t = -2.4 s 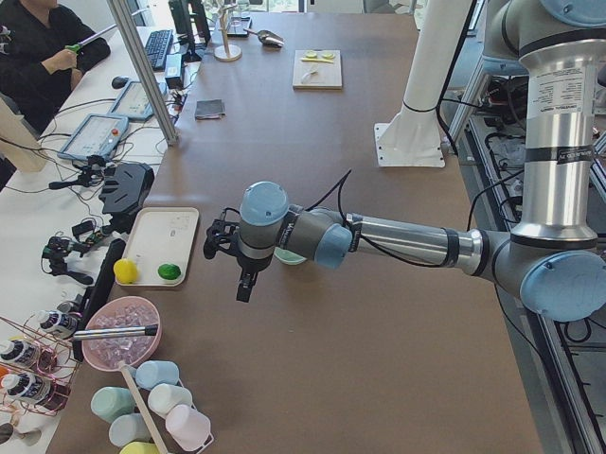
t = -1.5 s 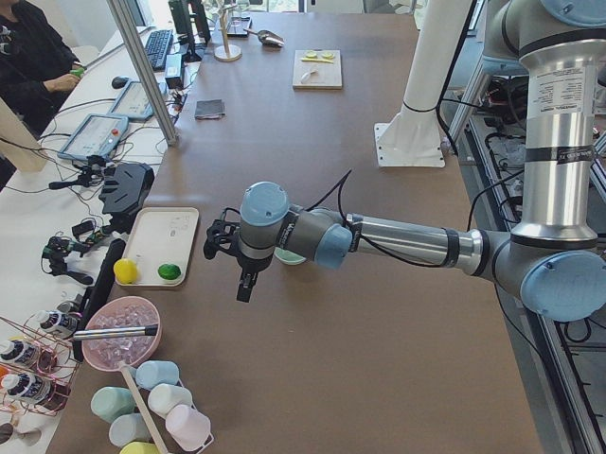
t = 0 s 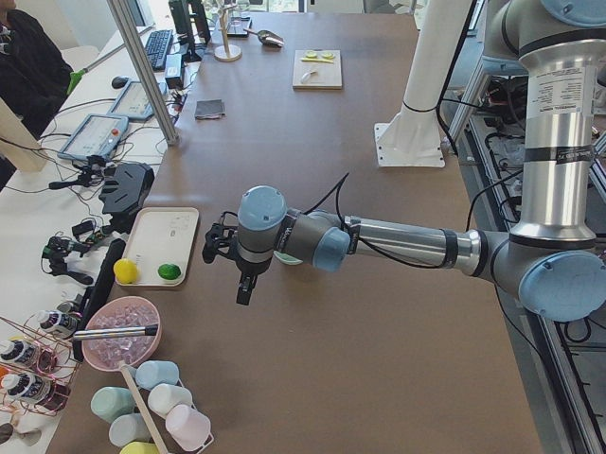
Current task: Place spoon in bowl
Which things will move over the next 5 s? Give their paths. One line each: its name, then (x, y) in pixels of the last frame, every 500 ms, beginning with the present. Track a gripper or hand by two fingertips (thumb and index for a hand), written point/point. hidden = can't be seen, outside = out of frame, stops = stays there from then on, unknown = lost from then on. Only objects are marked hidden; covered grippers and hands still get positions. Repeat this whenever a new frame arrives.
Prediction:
robot's left gripper: (244, 299)/(253, 268) (240, 292)/(251, 261) (236, 274)/(250, 246) (245, 254)/(256, 228) (264, 262)/(272, 237) (278, 267)/(286, 243) (285, 265)/(287, 256) (286, 248)/(286, 247) (265, 192)/(265, 190) (274, 149)/(274, 148) (291, 140)/(291, 139)

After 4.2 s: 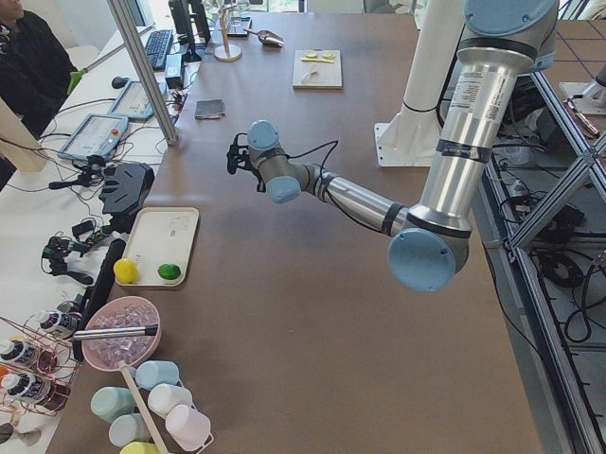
robot's left gripper: (262, 174)/(262, 173) (281, 144)/(281, 143) (293, 142)/(293, 141) (294, 147)/(294, 146) (289, 142)/(290, 126) (272, 148)/(275, 130) (261, 153)/(265, 133) stops
robot's right gripper: (302, 1)/outside (302, 2)/outside (300, 2)/outside (299, 2)/outside (295, 2)/(294, 0) (298, 25)/(290, 21) (303, 53)/(292, 47) (308, 66)/(295, 61) (307, 73)/(294, 68) (309, 74)/(297, 69) (311, 76)/(298, 71)

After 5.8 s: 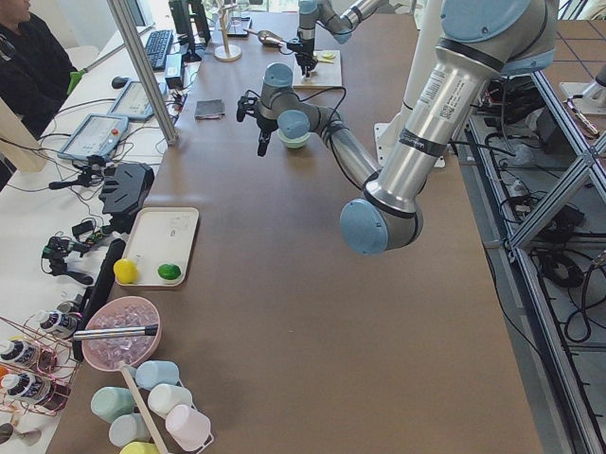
white spoon: (309, 75) (308, 62) (300, 53) (293, 74) (285, 103) (285, 116) (287, 127) (285, 133) stops
robot's left gripper: (260, 156)/(265, 137) (260, 156)/(265, 137) (255, 159)/(260, 139) (241, 180)/(249, 159) (235, 188)/(243, 166) (231, 190)/(240, 168) (228, 189)/(236, 168) (225, 188)/(234, 167) (225, 188)/(233, 167) (213, 191)/(221, 169) (209, 209)/(218, 183)
robot's right gripper: (306, 77)/(303, 76) (306, 66)/(304, 65) (298, 54)/(296, 53) (286, 68)/(285, 67) (279, 103)/(279, 101) (276, 120)/(276, 118) (277, 125)/(277, 123) (277, 126)/(277, 124) (271, 122)/(272, 117) (261, 94)/(262, 86) (269, 51)/(269, 45)

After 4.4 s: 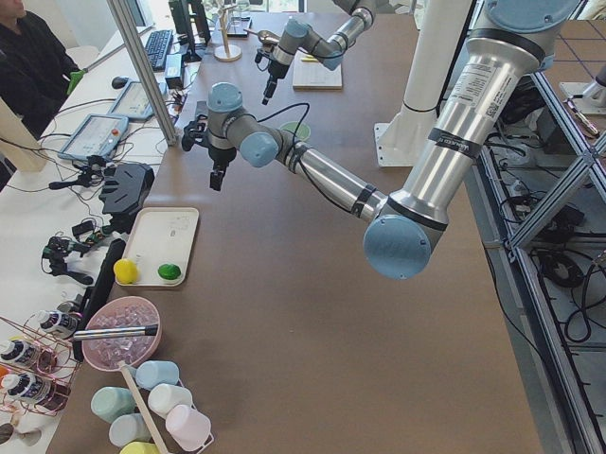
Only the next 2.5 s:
hand on the right: outside (138, 33)/(145, 29) (146, 34)/(154, 29) (154, 34)/(164, 29) stops
robot's left gripper: (216, 190)/(224, 168) (209, 205)/(218, 180) (209, 239)/(217, 212) (218, 274)/(228, 246) (242, 318)/(251, 286) (247, 325)/(255, 292)
robot's right gripper: (261, 100)/(262, 92) (268, 57)/(268, 50) (272, 29)/(274, 22) (290, 9)/(290, 0) (307, 10)/(307, 2) (308, 11)/(308, 2)

